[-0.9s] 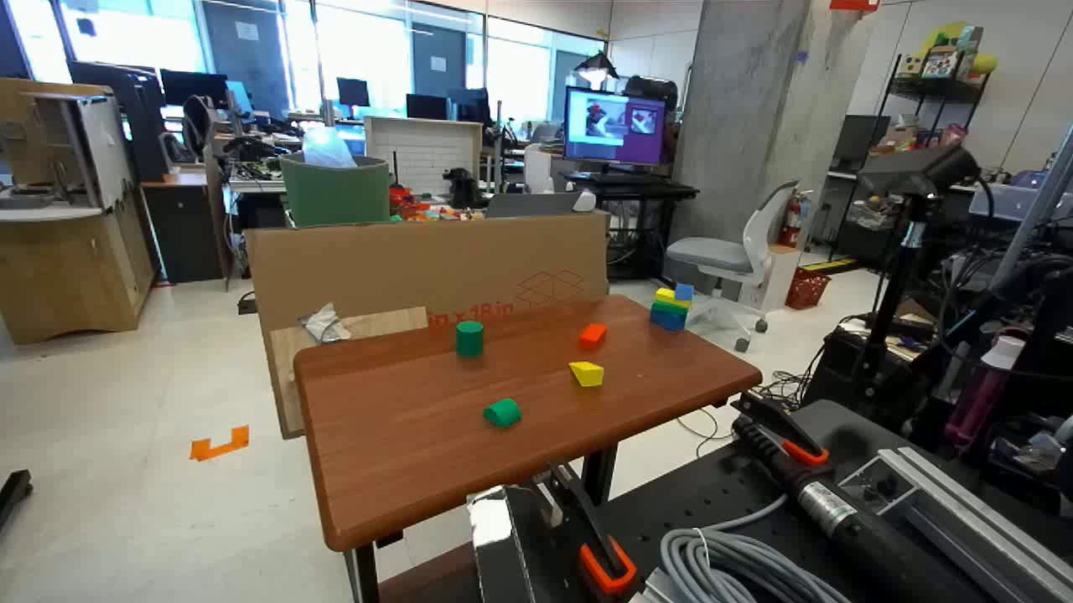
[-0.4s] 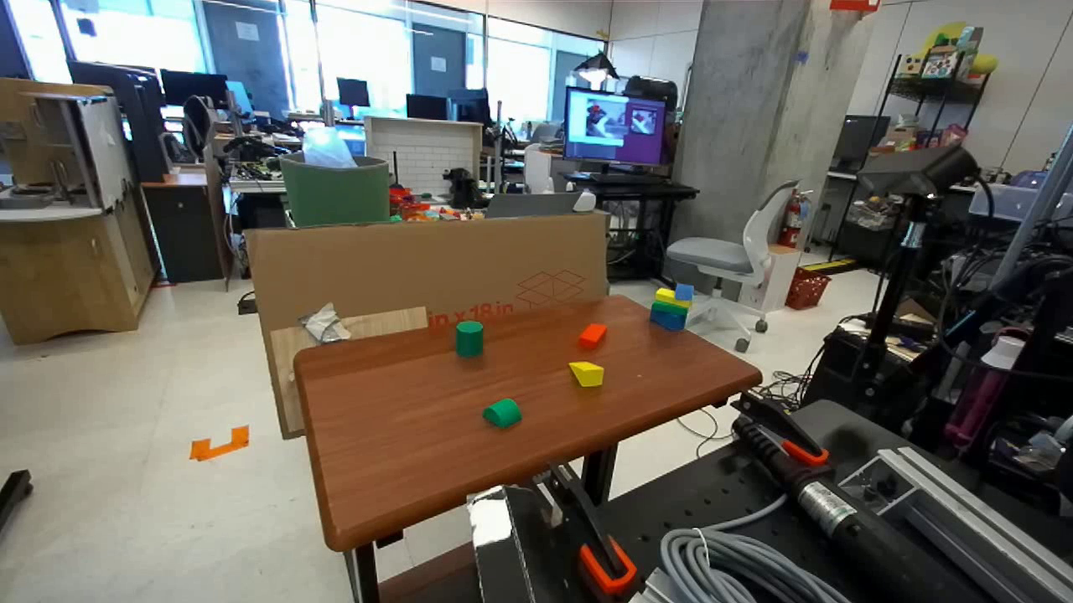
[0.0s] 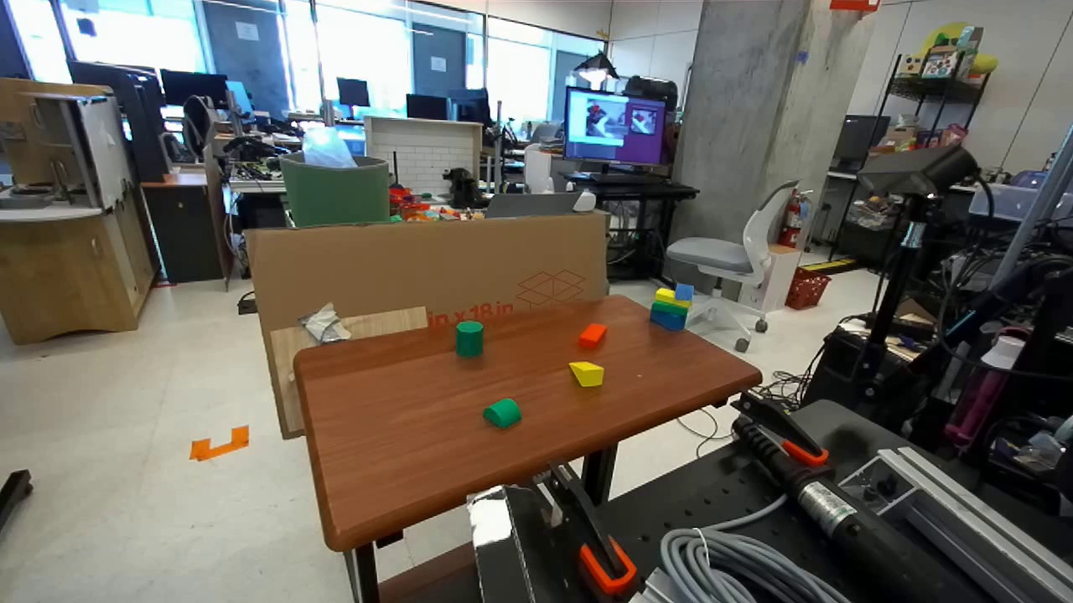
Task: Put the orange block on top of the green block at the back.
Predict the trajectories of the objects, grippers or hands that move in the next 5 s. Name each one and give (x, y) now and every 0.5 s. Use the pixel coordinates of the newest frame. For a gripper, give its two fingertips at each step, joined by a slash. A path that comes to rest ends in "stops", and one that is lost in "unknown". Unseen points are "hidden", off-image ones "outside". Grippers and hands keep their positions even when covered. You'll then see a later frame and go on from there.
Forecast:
orange block: (592, 337) (592, 337) (592, 337) (592, 337) (592, 337) (592, 337) (592, 337) (592, 337) (592, 337) (598, 338) (580, 314)
gripper: outside outside outside (667, 89)/(581, 74) (668, 165)/(598, 150) (649, 214)/(589, 202) (631, 266)/(578, 257) (613, 312)/(560, 309) (627, 331)/(576, 332) (628, 343)/(587, 347) (608, 322)/(587, 325)

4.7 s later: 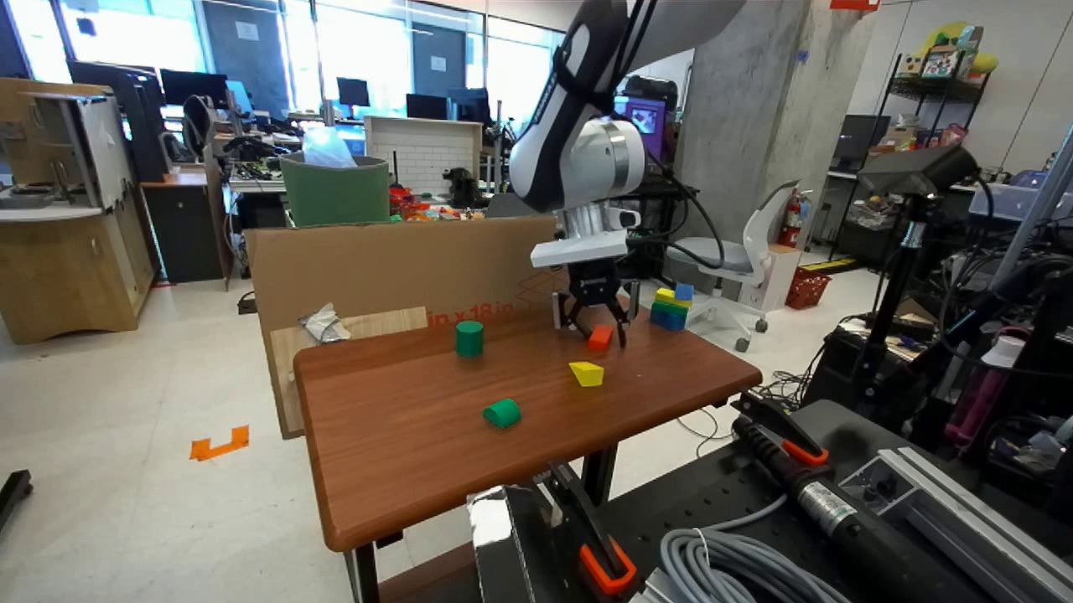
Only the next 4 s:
orange block: (600, 338) (570, 301) (540, 264) (517, 253) (506, 283) (495, 301) (483, 311) (474, 317) (471, 320)
gripper: (624, 344)/(591, 347) (595, 294)/(575, 296) (550, 225)/(526, 226) (528, 258)/(502, 261) (519, 285)/(494, 289) (505, 300)/(482, 306) (497, 308)/(473, 315) (482, 319)/(460, 327) (484, 315)/(449, 329)

